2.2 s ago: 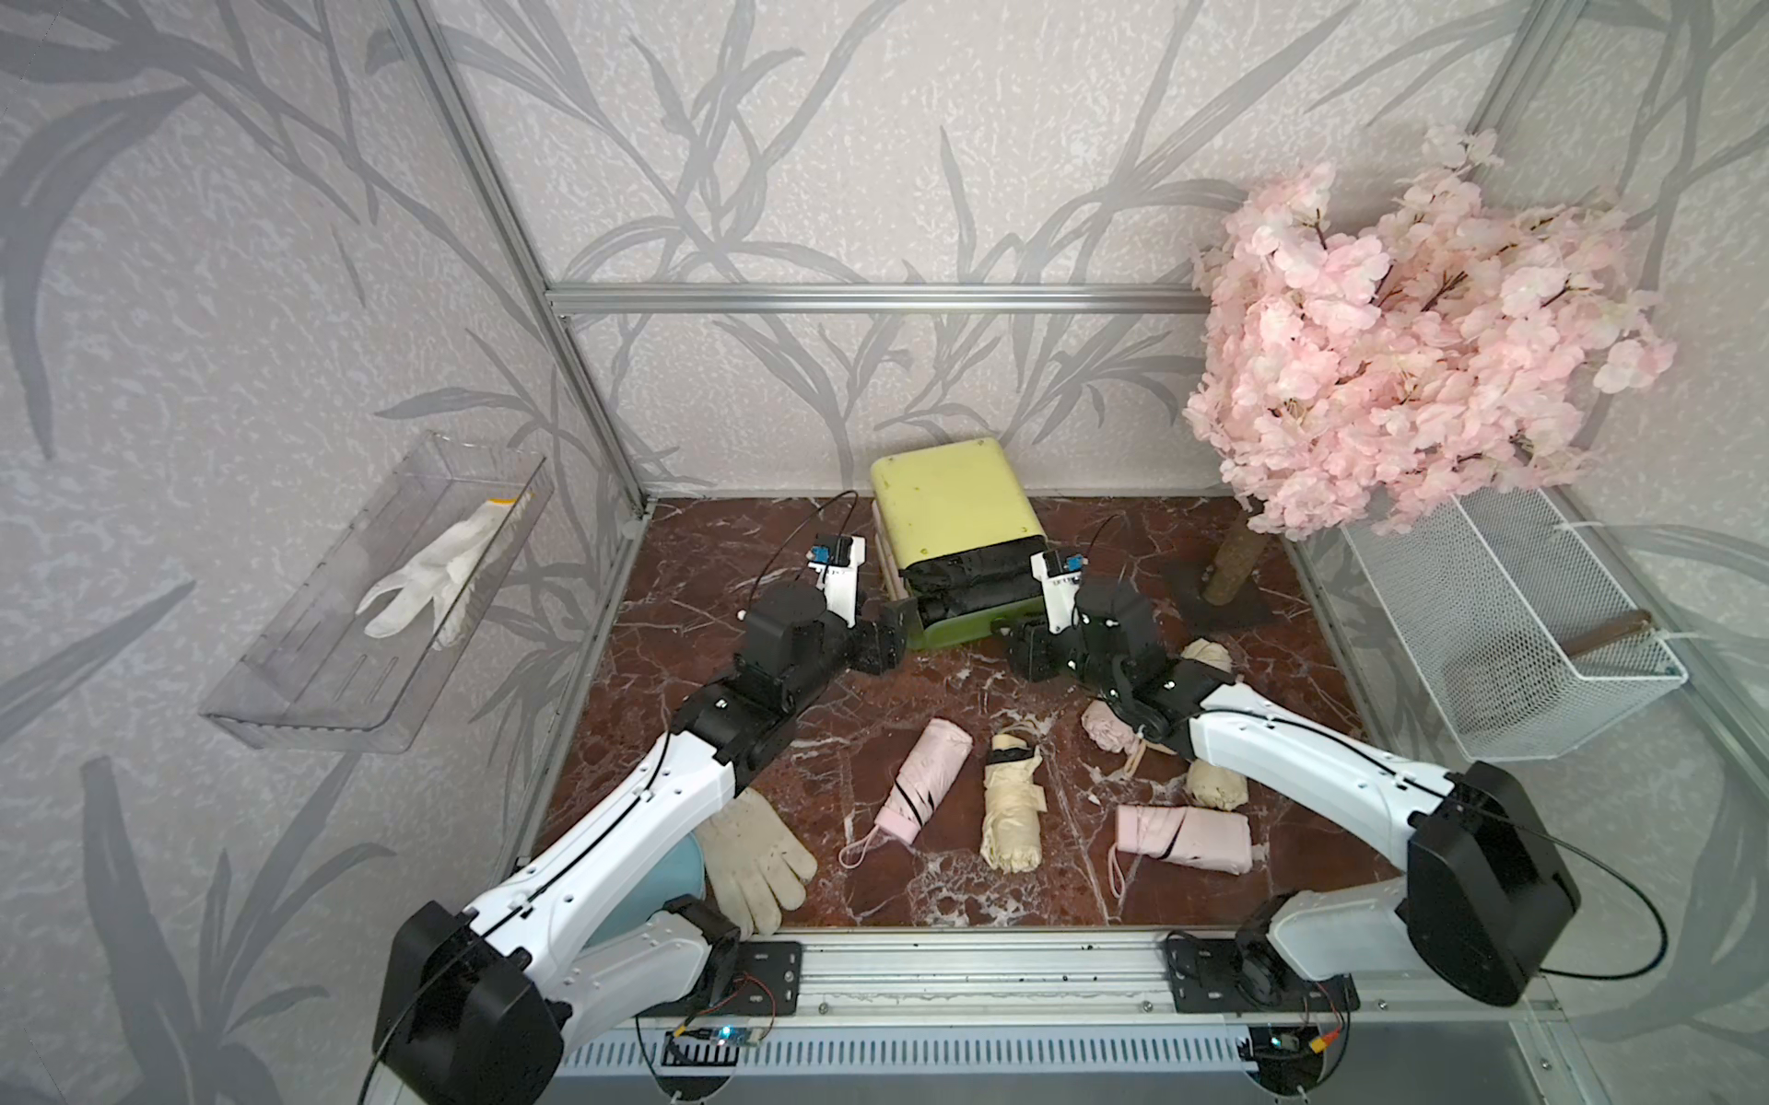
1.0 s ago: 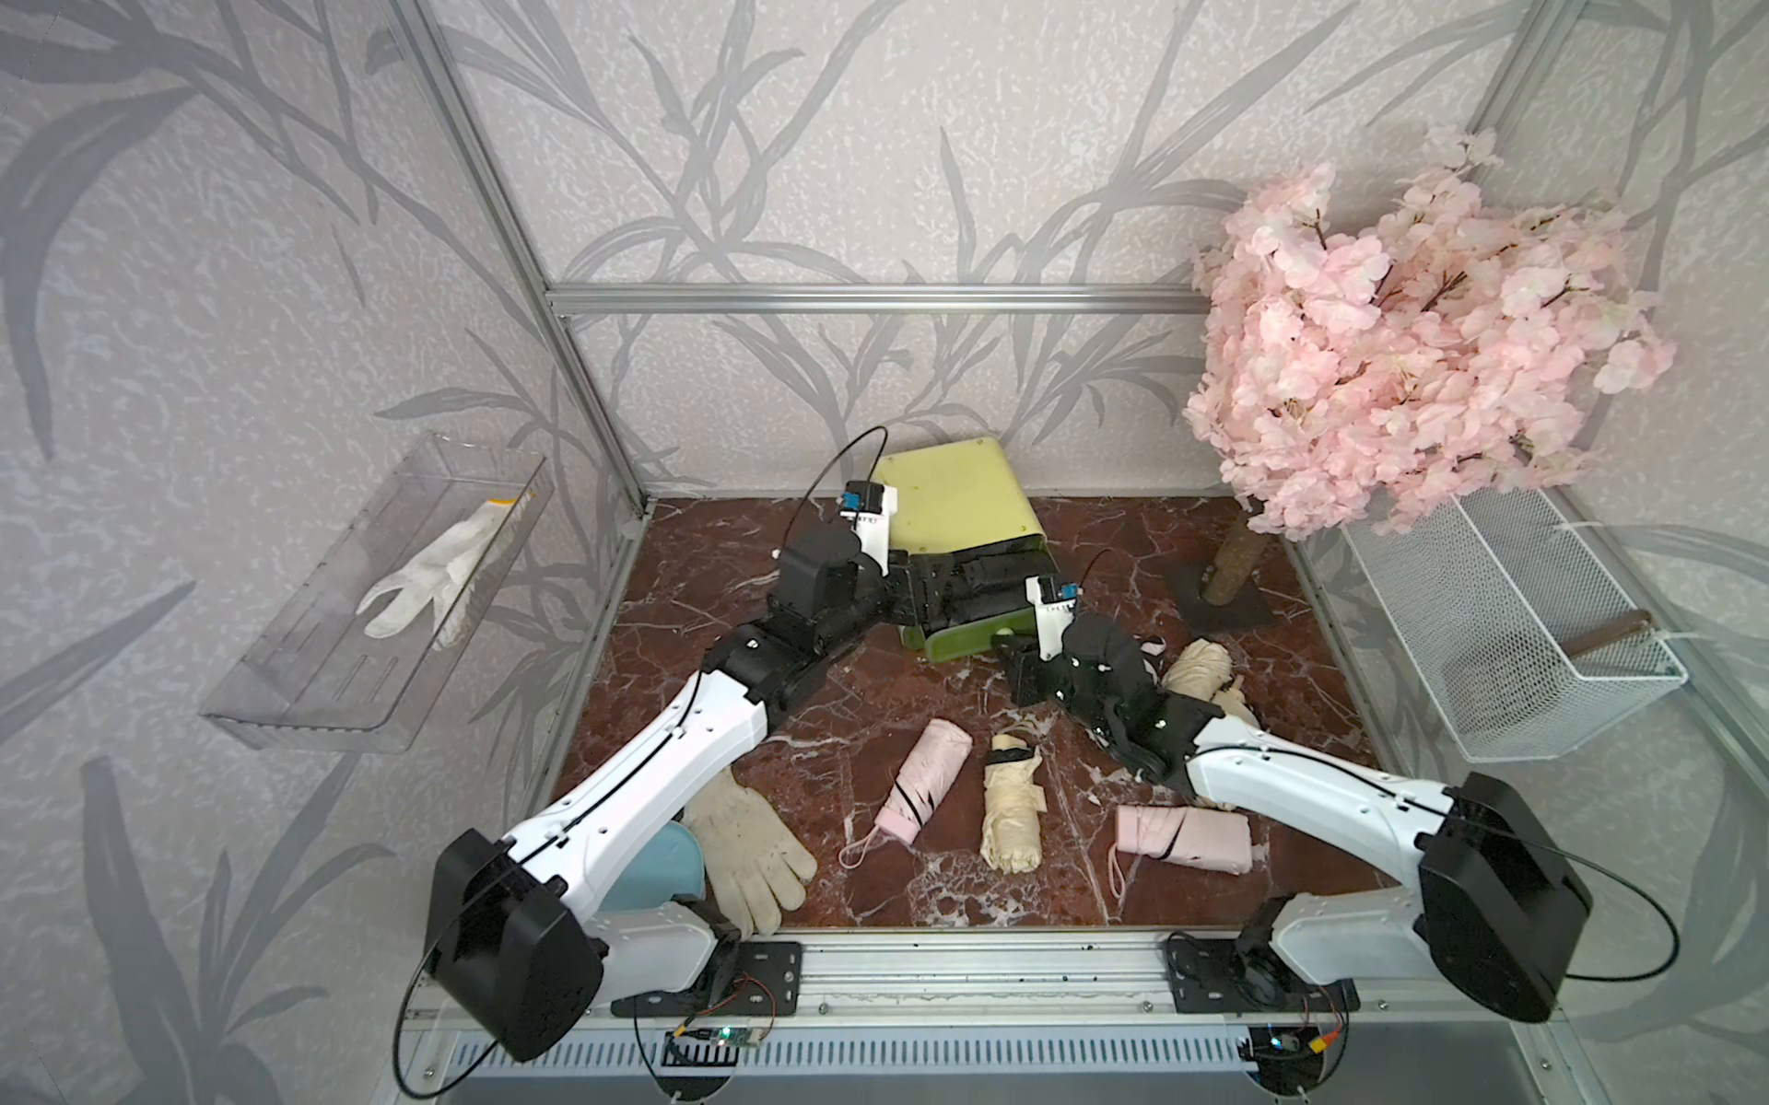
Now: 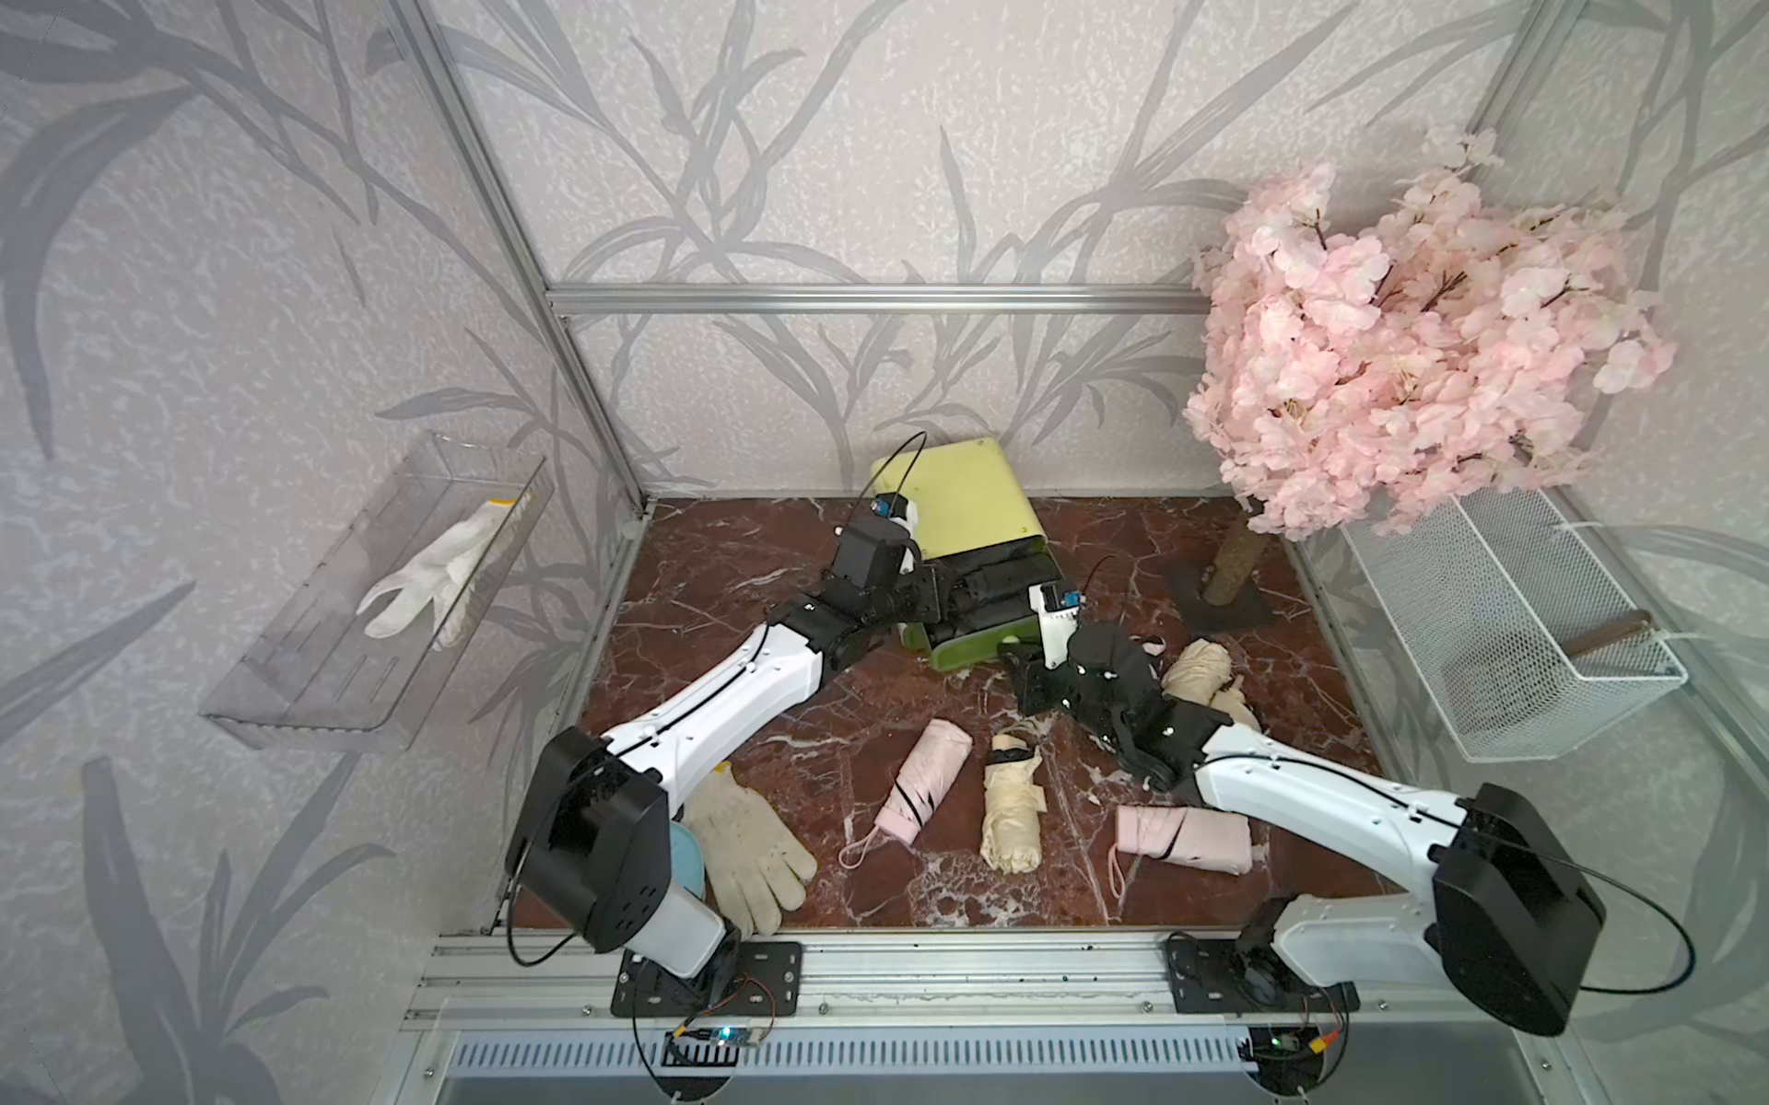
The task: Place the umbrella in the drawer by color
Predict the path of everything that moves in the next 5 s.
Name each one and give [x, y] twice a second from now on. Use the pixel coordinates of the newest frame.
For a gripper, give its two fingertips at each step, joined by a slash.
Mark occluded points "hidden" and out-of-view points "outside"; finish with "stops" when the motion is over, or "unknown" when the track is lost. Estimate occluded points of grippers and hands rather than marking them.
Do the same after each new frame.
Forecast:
light green drawer: [984, 611] [984, 611] [984, 611] [984, 611] [981, 611] [977, 608] [968, 598] [961, 590] [957, 582] [948, 554] [943, 532]
black folded umbrella: [987, 577] [987, 577] [987, 579] [986, 580] [985, 580] [982, 578] [972, 568] [963, 561] [960, 556] [948, 549] hidden
robot's left gripper: [926, 580]/[953, 579] [931, 570]/[958, 569] [945, 597]/[968, 593] [938, 596]/[960, 590] [934, 577]/[957, 571] [881, 572]/[908, 565] [842, 529]/[873, 519] [857, 427]/[896, 418] [879, 442]/[912, 433] stops
robot's right gripper: [1000, 648]/[1015, 644] [999, 651]/[1014, 646] [998, 651]/[1013, 647] [998, 651]/[1012, 647] [997, 653]/[1011, 648] [990, 648]/[1005, 644] [978, 632]/[992, 628] [976, 624]/[991, 621] [979, 616]/[994, 614] [959, 576]/[974, 574] [949, 558]/[964, 557]

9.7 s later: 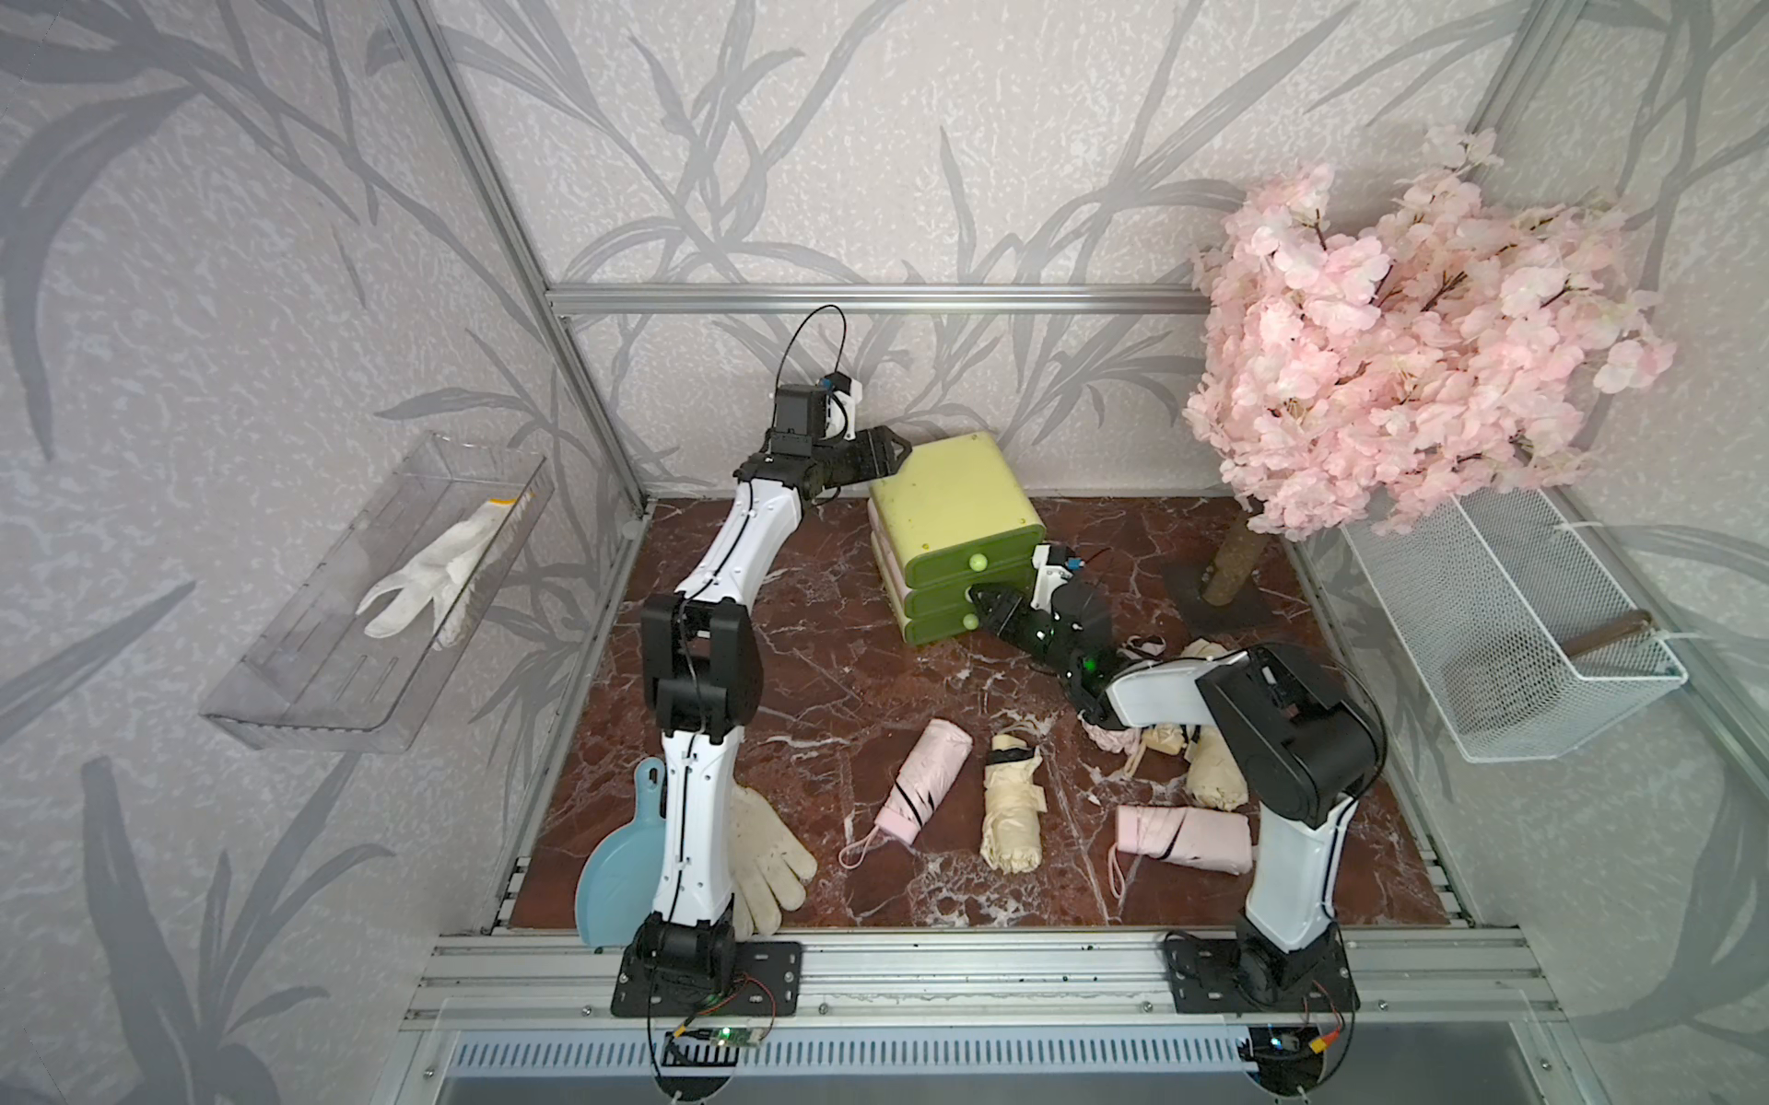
dark green drawer: [954, 566] [954, 566] [954, 566] [977, 599] [985, 614] [988, 620] stops
robot's left gripper: [882, 456]/[914, 449] [882, 456]/[914, 449] [883, 456]/[914, 449] [885, 458]/[915, 450] [886, 459]/[916, 451] [884, 460]/[917, 451] [884, 461]/[917, 451] [883, 462]/[918, 452] [859, 464]/[915, 450] [821, 571]/[886, 559] [834, 699]/[897, 699]
robot's right gripper: [973, 588]/[986, 596] [969, 585]/[981, 592] [967, 587]/[975, 593] [986, 619]/[996, 624] [1000, 645]/[1011, 649] [997, 652]/[1008, 656] [1007, 664]/[1018, 667] [1002, 674]/[1022, 679] [1019, 667]/[1054, 669] [1039, 709]/[1084, 700] [984, 796]/[1049, 777]

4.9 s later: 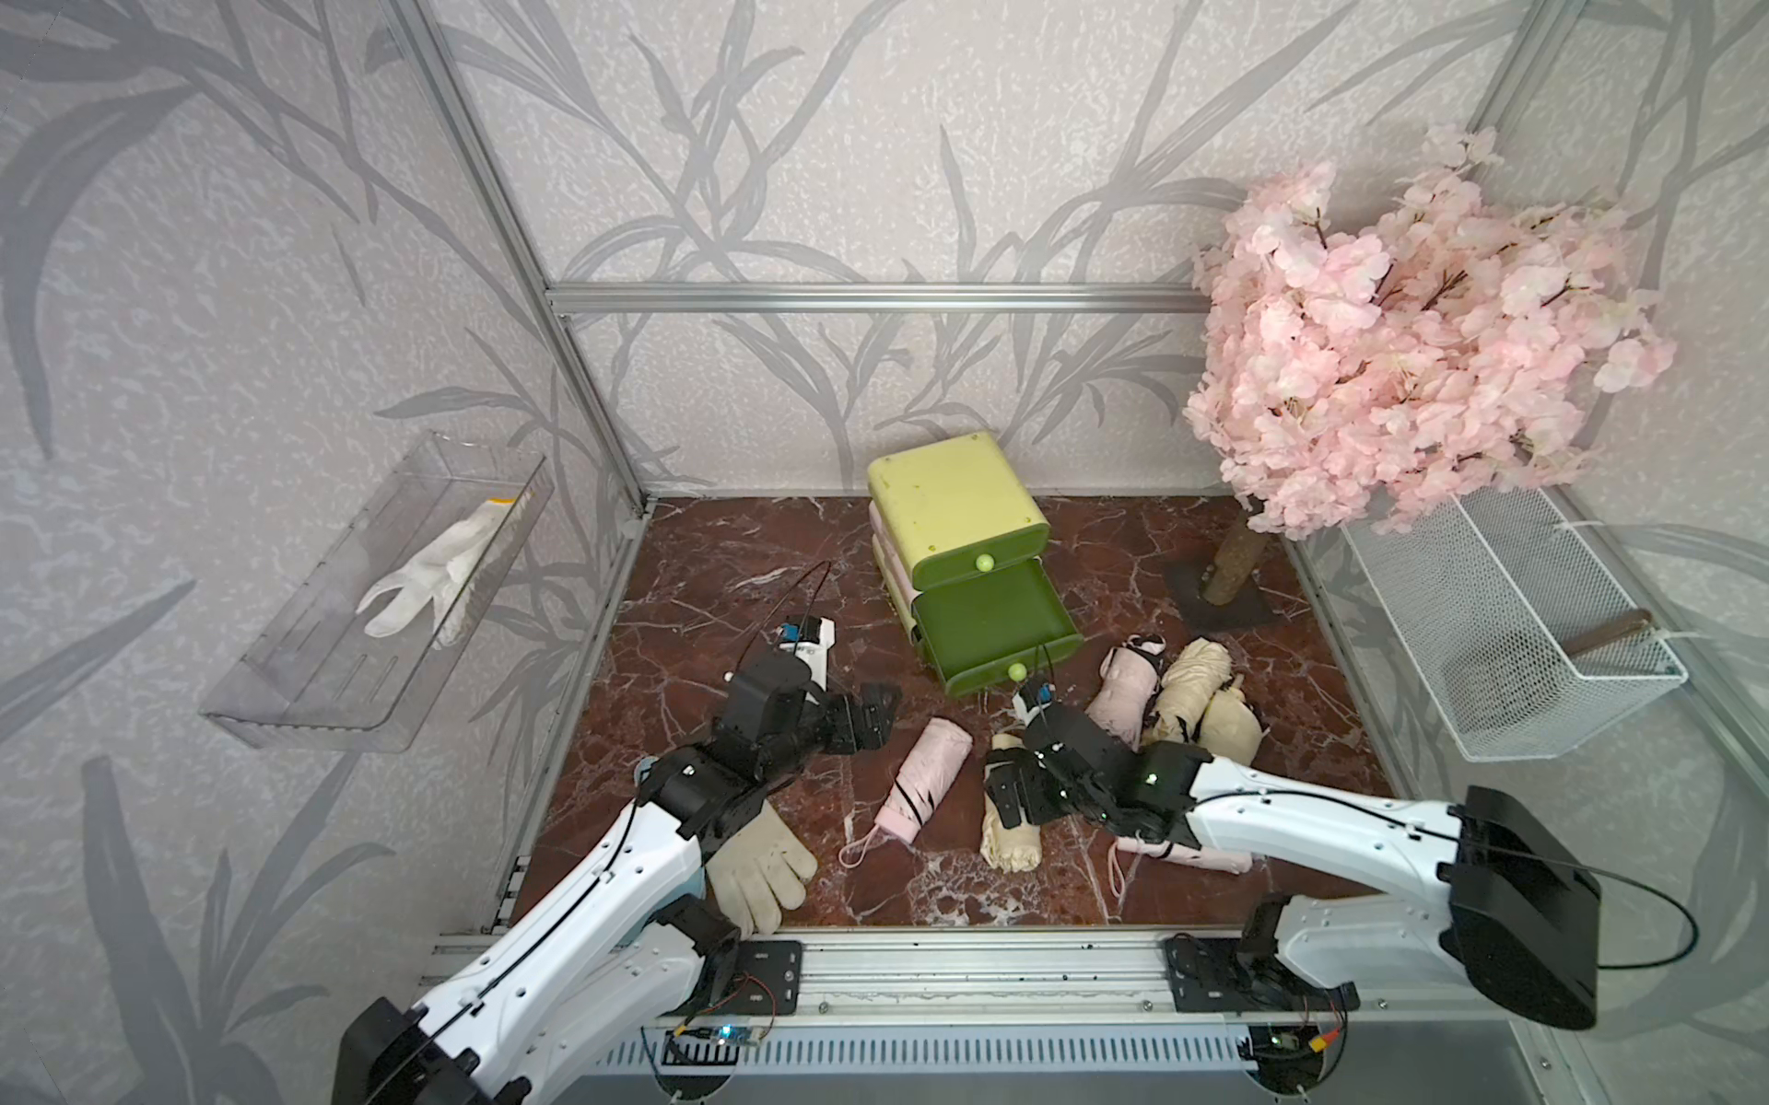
beige umbrella with black strap: [1012, 801] [1026, 805] [1040, 791] [1033, 747] [1041, 724] [1016, 614] hidden [978, 591] stops
robot's left gripper: [834, 695]/[898, 694] [843, 702]/[903, 705] [904, 710]/[961, 727] [997, 695]/[1044, 723] [1033, 685]/[1050, 693] [1005, 543]/[1025, 551] [1020, 561]/[1031, 578] [1022, 567]/[1028, 591] [1021, 536]/[1034, 575] [1024, 592]/[1031, 600] [1008, 624]/[1014, 631]
robot's right gripper: [989, 787]/[1054, 767] [986, 802]/[1034, 791] [1015, 780]/[1045, 761] [1002, 757]/[1031, 725] [1008, 750]/[1043, 715] [1056, 760]/[1108, 710] [1069, 759]/[1129, 718] [1067, 759]/[1128, 720] [1069, 757]/[1130, 724] [1069, 742]/[1126, 722] [1072, 737]/[1129, 722]

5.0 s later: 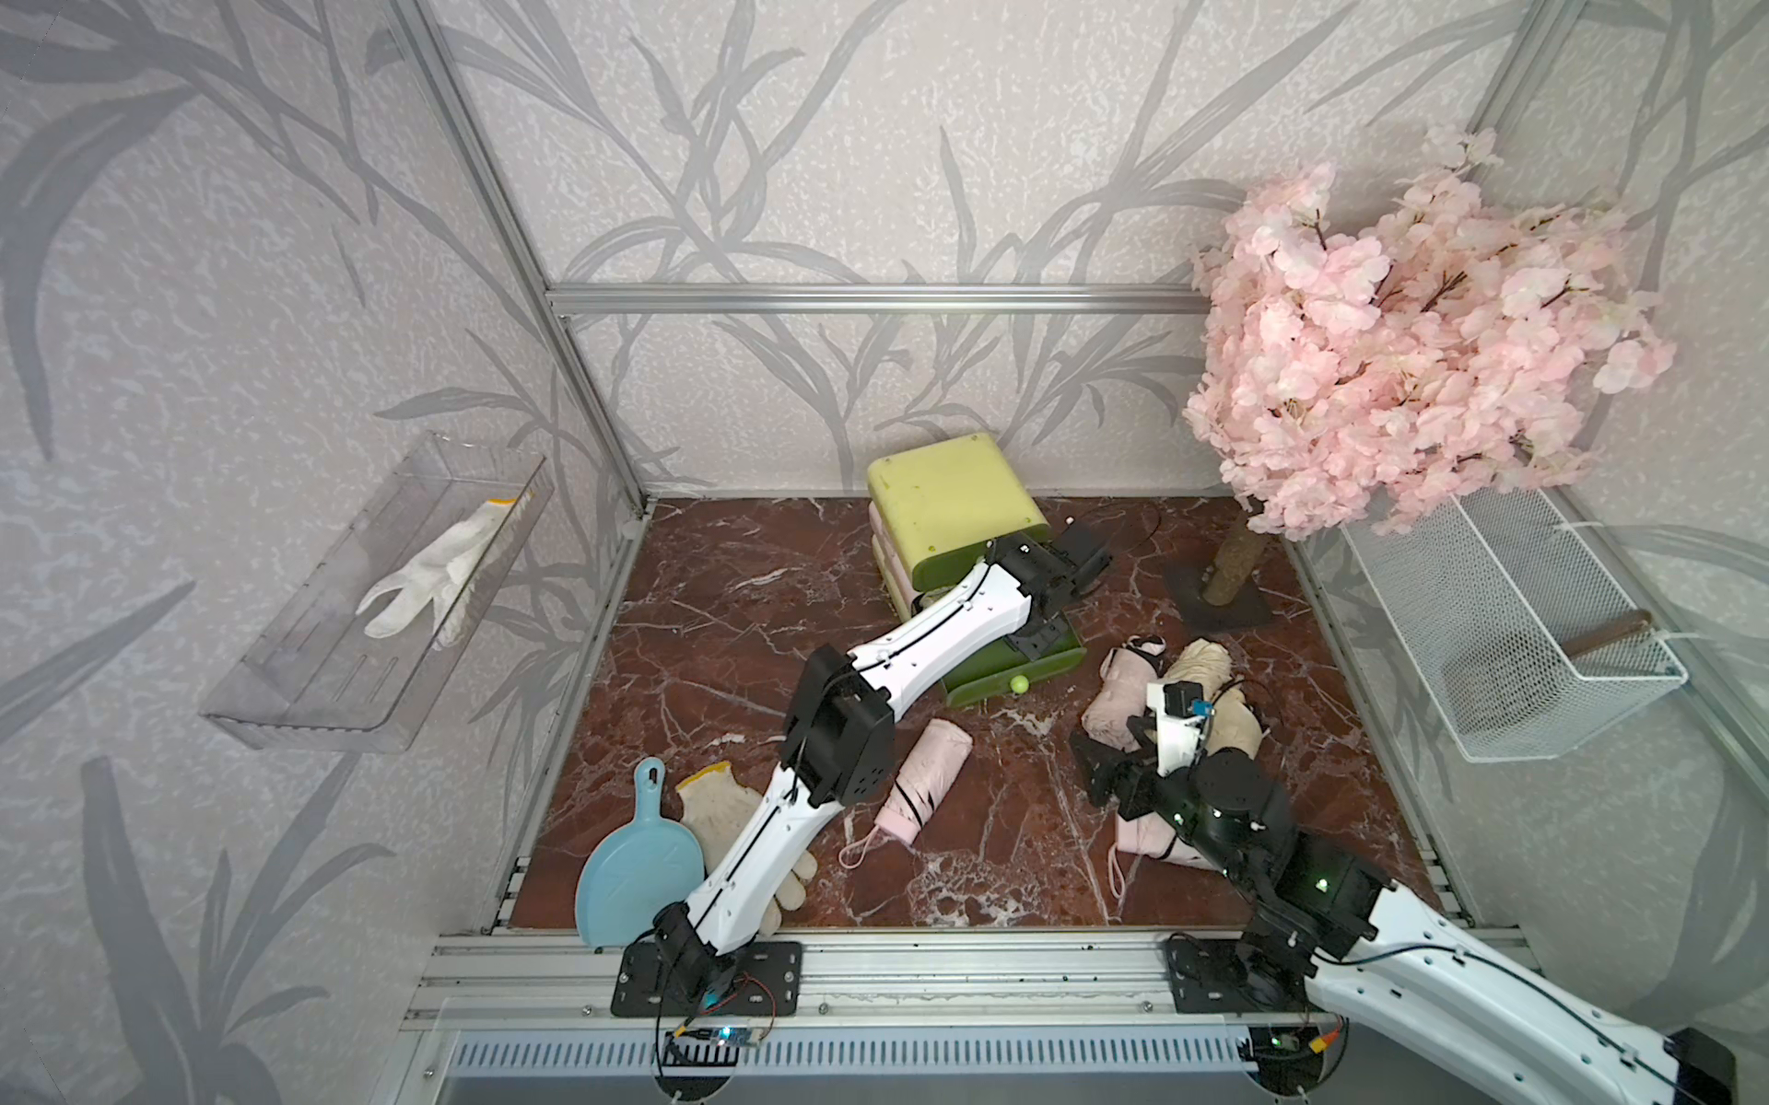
beige folded umbrella: [1222, 749] [1222, 749] [1222, 749] [1222, 749] [1221, 748] [1218, 745] [1190, 713] [1111, 623] [1011, 581] [990, 606] [984, 620]
robot's left gripper: [1008, 624]/[1014, 631] [977, 596]/[982, 604] [979, 587]/[989, 604] [1005, 540]/[1031, 564] [995, 603]/[1032, 628] [1000, 608]/[1040, 637] [999, 606]/[1041, 635] [919, 605]/[972, 627] [839, 656]/[892, 658] stops
robot's right gripper: [1072, 737]/[1129, 722] [1073, 736]/[1129, 722] [1081, 738]/[1138, 725] [1138, 722]/[1208, 731] [1174, 710]/[1228, 739] [1208, 718]/[1259, 753] [1211, 729]/[1223, 738] [1129, 622]/[1153, 615] [1005, 576]/[1007, 548] [1020, 615]/[1011, 593] [993, 606]/[982, 585]

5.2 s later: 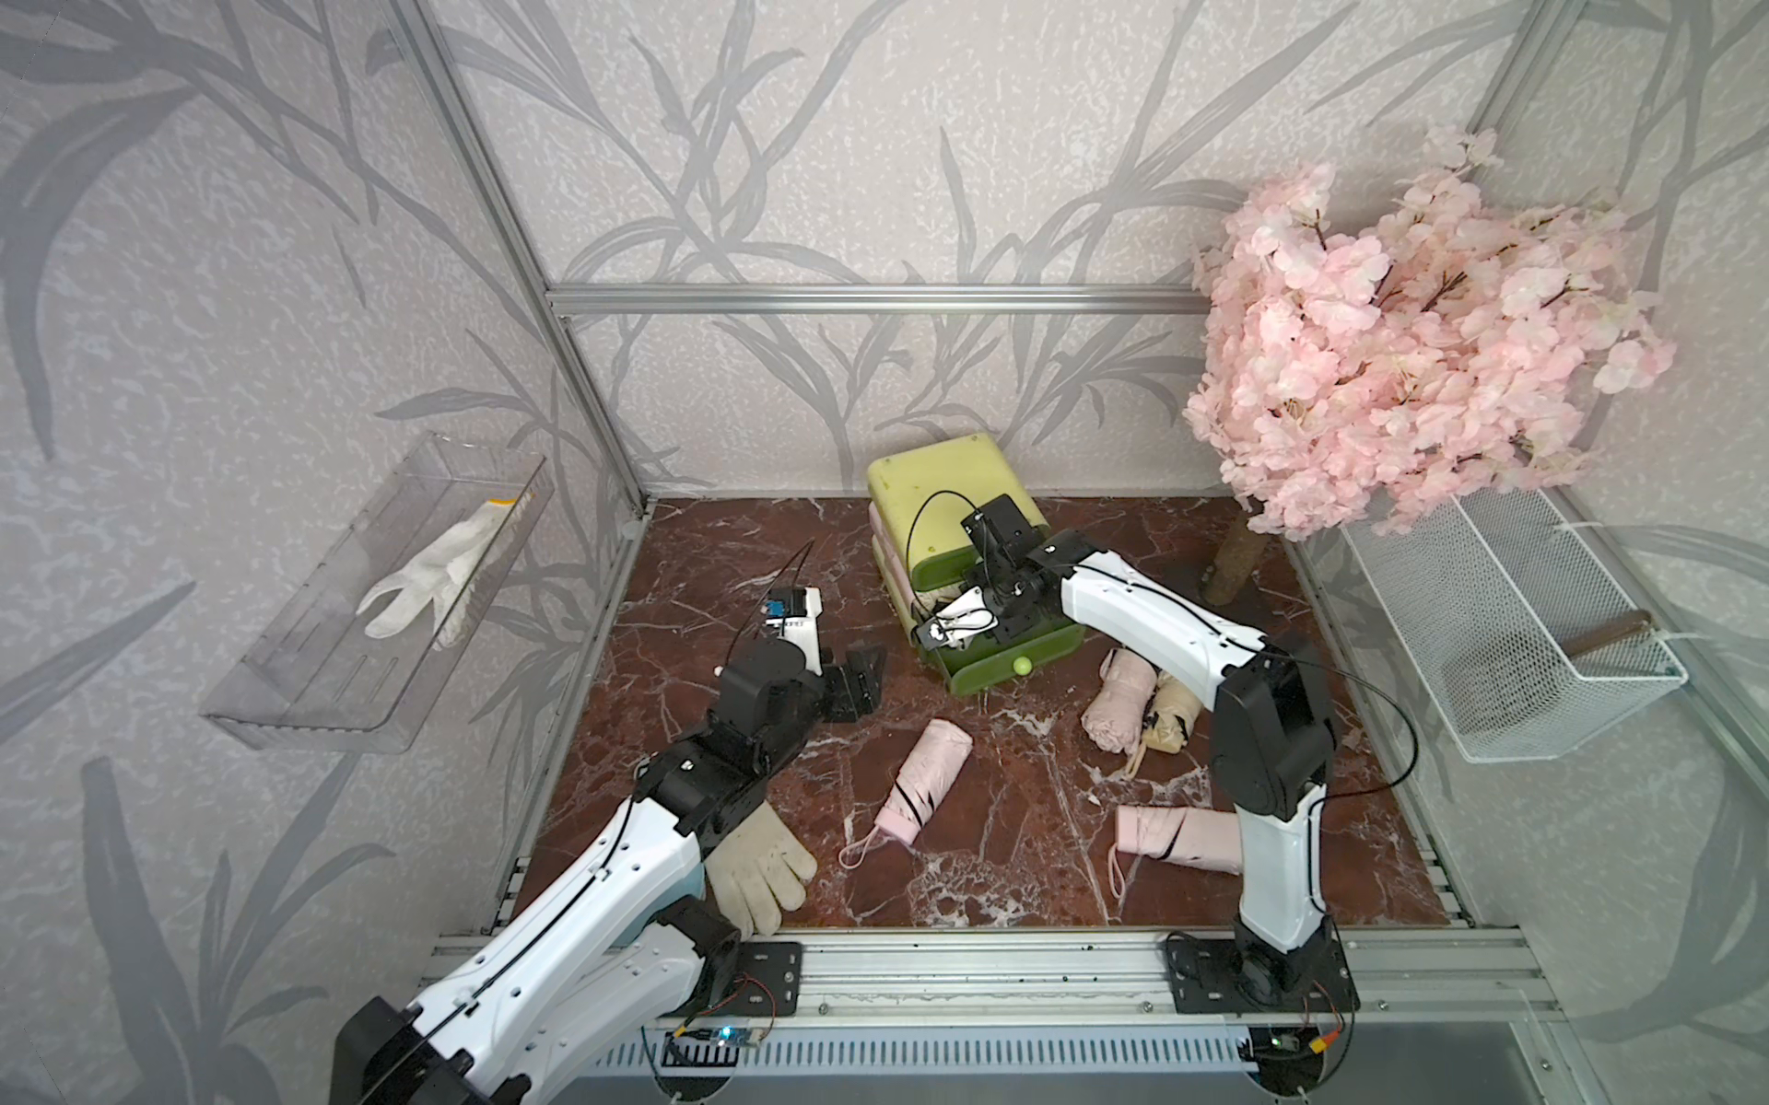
cream folded umbrella: [1183, 693] [1183, 693] [1183, 693] [1183, 693] [1182, 692] [1179, 689] [1166, 666] [1173, 666] [1149, 645] [1003, 572] [967, 575]
robot's left gripper: [831, 652]/[882, 649] [835, 654]/[885, 650] [844, 655]/[892, 652] [888, 627]/[936, 632] [980, 636]/[1029, 660] [971, 635]/[1022, 662] [979, 643]/[1029, 680] [977, 648]/[1027, 684] [932, 643]/[989, 673] [862, 640]/[921, 648] [856, 653]/[915, 659]
robot's right gripper: [983, 619]/[972, 598] [1001, 624]/[979, 574] [1009, 578]/[1008, 575] [1087, 573]/[1123, 545] [1222, 685]/[1268, 706] [1183, 680]/[1225, 706] [1167, 656]/[1205, 683] [1157, 657]/[1195, 683] [1182, 642]/[1195, 646] [1014, 566]/[1021, 552] [987, 589]/[989, 574]

